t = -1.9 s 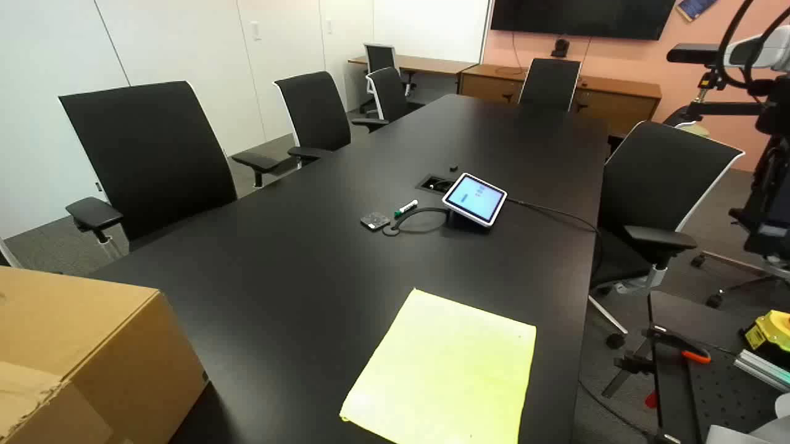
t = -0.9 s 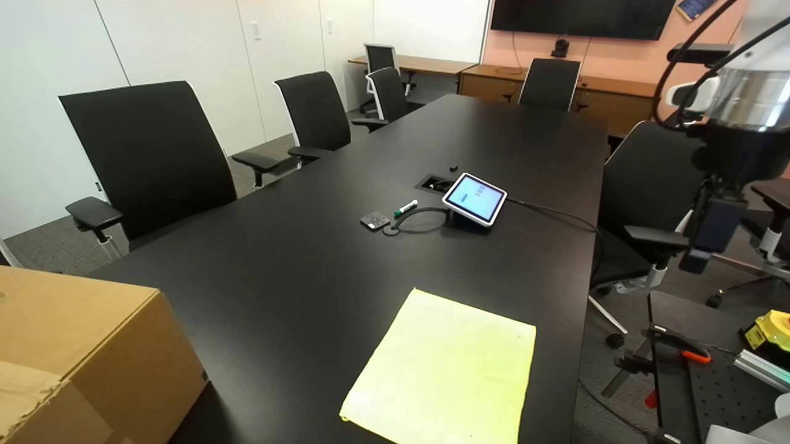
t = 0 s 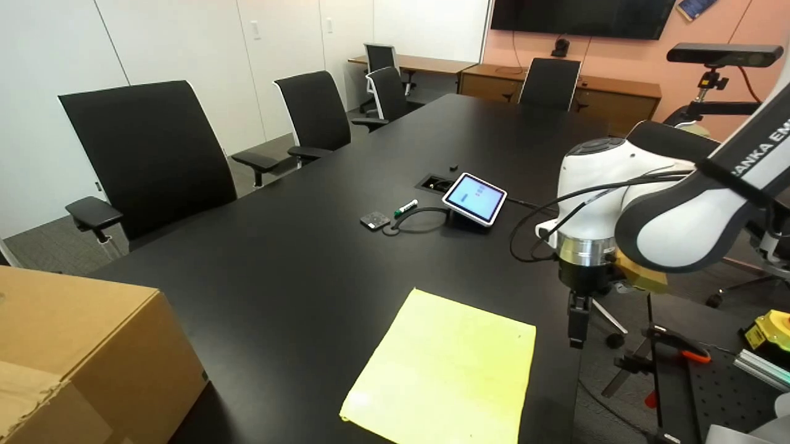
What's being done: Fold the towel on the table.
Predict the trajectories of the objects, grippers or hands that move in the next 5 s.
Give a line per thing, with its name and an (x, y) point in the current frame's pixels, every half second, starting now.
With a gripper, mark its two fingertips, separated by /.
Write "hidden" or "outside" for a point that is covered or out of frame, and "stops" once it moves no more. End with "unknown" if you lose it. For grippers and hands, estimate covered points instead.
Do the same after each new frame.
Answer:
gripper: (579, 312)/(576, 344) (550, 322)/(546, 352) (537, 330)/(530, 358) (528, 322)/(518, 347) (528, 322)/(518, 345) (530, 327)/(521, 350) (521, 336)/(518, 346) (516, 339)/(515, 341) (511, 333)/(510, 335) (485, 321)/(483, 323) (456, 309)/(454, 310)

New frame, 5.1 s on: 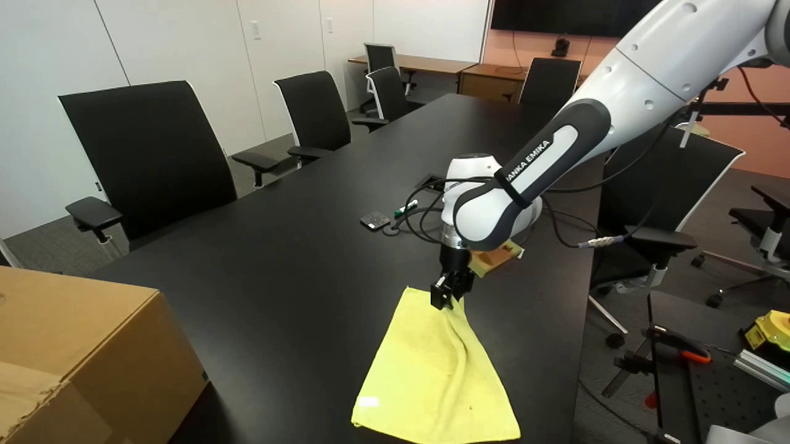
gripper: (452, 309)/(450, 311) (429, 313)/(426, 315) (414, 294)/(401, 300) (418, 288)/(389, 300) (465, 331)/(436, 351) (521, 382)/(490, 406) (525, 410)/(490, 429) (520, 412)/(485, 427) (514, 410)/(479, 424) (507, 406)/(472, 418) (502, 406)/(467, 418)

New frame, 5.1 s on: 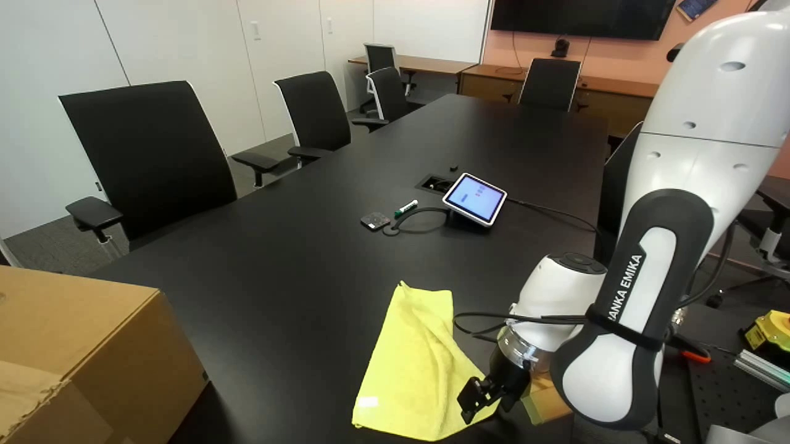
yellow towel: (423, 372) (423, 372) (423, 372) (423, 372) (423, 372) (422, 372) (418, 370) (414, 369) (407, 366) (401, 366) (399, 366)
gripper: (502, 407)/(466, 419) (500, 405)/(464, 416) (500, 395)/(466, 404) (500, 395)/(465, 403) (493, 398)/(467, 404) (484, 405)/(470, 409) (478, 417)/(477, 418) (462, 412)/(460, 412) (405, 377)/(403, 378) (373, 374)/(371, 375) (361, 377)/(351, 387)

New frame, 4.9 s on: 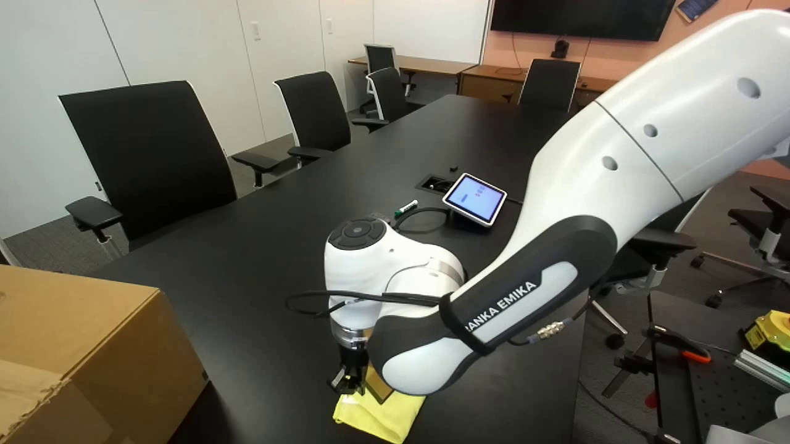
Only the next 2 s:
gripper: (367, 383)/(362, 388) (364, 349)/(338, 371) (436, 298)/(404, 330) (517, 245)/(492, 282) (597, 167)/(587, 199)

